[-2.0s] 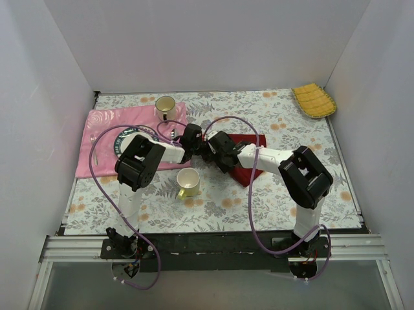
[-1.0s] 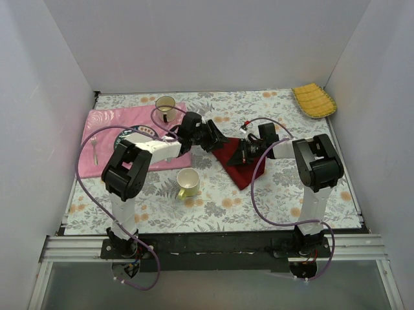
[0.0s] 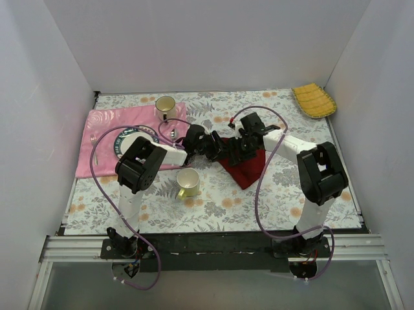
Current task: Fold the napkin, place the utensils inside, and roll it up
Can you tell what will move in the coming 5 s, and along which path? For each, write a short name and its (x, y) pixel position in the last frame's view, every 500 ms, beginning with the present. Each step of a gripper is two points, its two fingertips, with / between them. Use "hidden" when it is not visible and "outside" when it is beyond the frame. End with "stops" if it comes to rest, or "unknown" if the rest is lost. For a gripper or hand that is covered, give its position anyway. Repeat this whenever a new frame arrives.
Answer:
robot's left gripper: (229, 156)/(233, 152) (229, 156)/(233, 153) (226, 152)/(231, 148) (220, 138)/(226, 132) (230, 156)/(236, 152) (231, 157)/(236, 153) (231, 157)/(236, 153) (231, 157)/(235, 153) (221, 143)/(226, 137) (214, 147)/(223, 139) (218, 158)/(225, 152)
robot's right gripper: (229, 164)/(241, 161) (224, 170)/(237, 161) (228, 167)/(229, 166) (228, 166)/(230, 165) (231, 167)/(232, 167) (231, 167)/(236, 167) (223, 171)/(238, 160) (231, 170)/(237, 164) (231, 165)/(235, 163) (227, 163)/(231, 163) (226, 164)/(228, 164)

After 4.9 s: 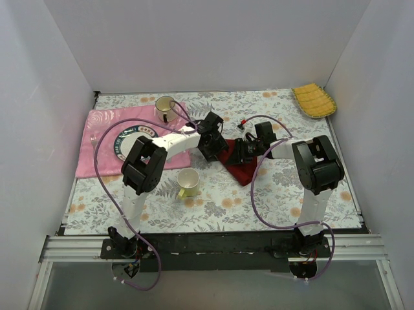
robot's left gripper: (217, 159)/(226, 153) (217, 157)/(221, 155) (218, 157)/(220, 156) (217, 158)/(220, 156) (215, 158)/(220, 154) (203, 150)/(214, 141) (217, 149)/(224, 143) (220, 153)/(224, 148) (220, 154)/(224, 150) (220, 154)/(224, 148) (219, 150)/(225, 144)
robot's right gripper: (226, 164)/(228, 164) (225, 165)/(228, 165) (221, 170)/(233, 165) (224, 172)/(239, 164) (223, 166)/(227, 164) (223, 163)/(226, 162) (222, 163)/(224, 164) (225, 165)/(227, 165) (230, 162)/(243, 158) (227, 169)/(238, 158) (228, 163)/(232, 160)

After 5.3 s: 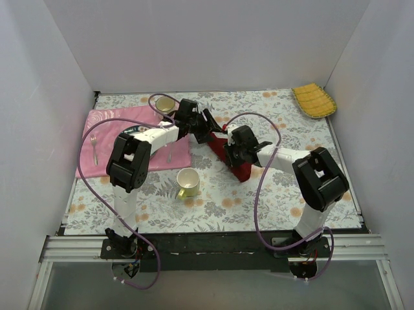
dark red napkin: (232, 156) (234, 161) (236, 166) (237, 168) (237, 167) (237, 166) (235, 164) (234, 163) (235, 166) stops
robot's left gripper: (215, 139)/(224, 132) (217, 144)/(224, 138) (224, 150)/(231, 144) (224, 153)/(231, 147) (225, 153)/(231, 147) (225, 153)/(231, 147) (224, 152)/(231, 146) (217, 133)/(224, 126) (229, 150)/(236, 143) (230, 153)/(236, 147) (229, 154)/(235, 148)
robot's right gripper: (227, 163)/(231, 161) (228, 170)/(230, 171) (232, 173)/(233, 174) (232, 171)/(234, 173) (233, 164)/(244, 163) (227, 174)/(239, 160) (230, 170)/(235, 165) (230, 165)/(234, 164) (230, 168)/(232, 169) (230, 168)/(234, 170) (228, 173)/(242, 165)

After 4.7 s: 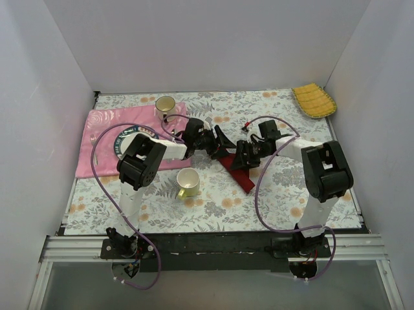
robot's left gripper: (230, 154)/(235, 148) (229, 154)/(235, 148) (227, 150)/(234, 144) (222, 139)/(229, 132) (228, 154)/(235, 148) (228, 154)/(235, 148) (228, 154)/(235, 146) (226, 152)/(234, 145) (216, 132)/(224, 125) (227, 145)/(235, 138) (226, 154)/(233, 147)
robot's right gripper: (230, 168)/(240, 169) (229, 176)/(242, 165) (231, 168)/(234, 166) (230, 168)/(232, 168) (229, 172)/(231, 173) (231, 172)/(242, 168) (226, 177)/(239, 167) (227, 171)/(232, 168) (227, 168)/(230, 168) (227, 171)/(229, 172) (229, 172)/(234, 172)

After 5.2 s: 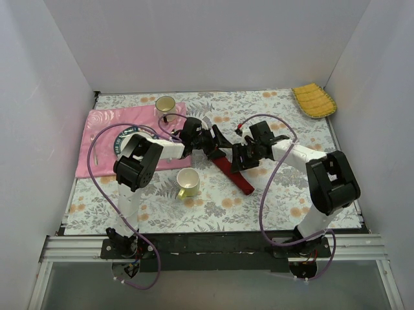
robot's left gripper: (226, 154)/(233, 147) (226, 154)/(232, 146) (221, 147)/(229, 139) (219, 139)/(227, 131) (226, 154)/(233, 146) (224, 155)/(231, 147) (224, 155)/(231, 147) (224, 154)/(231, 146) (223, 154)/(230, 146) (222, 145)/(229, 137) (220, 133)/(227, 126)
robot's right gripper: (230, 171)/(240, 169) (225, 178)/(238, 167) (230, 172)/(235, 169) (229, 169)/(233, 169) (227, 172)/(230, 172) (228, 171)/(239, 168) (230, 172)/(238, 169) (225, 174)/(239, 165) (226, 180)/(237, 169) (230, 176)/(234, 172) (227, 172)/(232, 171)

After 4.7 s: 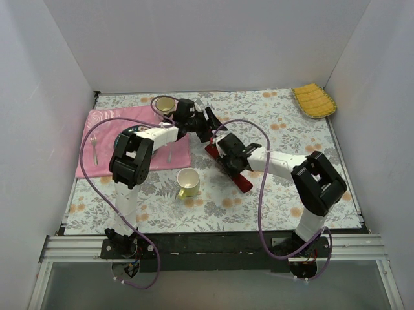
robot's left gripper: (220, 137)/(227, 130) (221, 137)/(228, 130) (229, 152)/(235, 145) (225, 154)/(232, 147) (225, 154)/(231, 147) (225, 154)/(231, 146) (222, 146)/(229, 138) (223, 137)/(230, 129) (233, 149)/(239, 141) (229, 156)/(235, 149) (229, 156)/(234, 150)
robot's right gripper: (230, 174)/(234, 171) (226, 173)/(230, 173) (228, 174)/(231, 174) (228, 174)/(236, 173) (217, 173)/(231, 162) (228, 176)/(236, 169) (232, 172)/(237, 169) (231, 170)/(235, 169) (231, 171)/(235, 171) (231, 172)/(235, 172) (233, 164)/(241, 165)

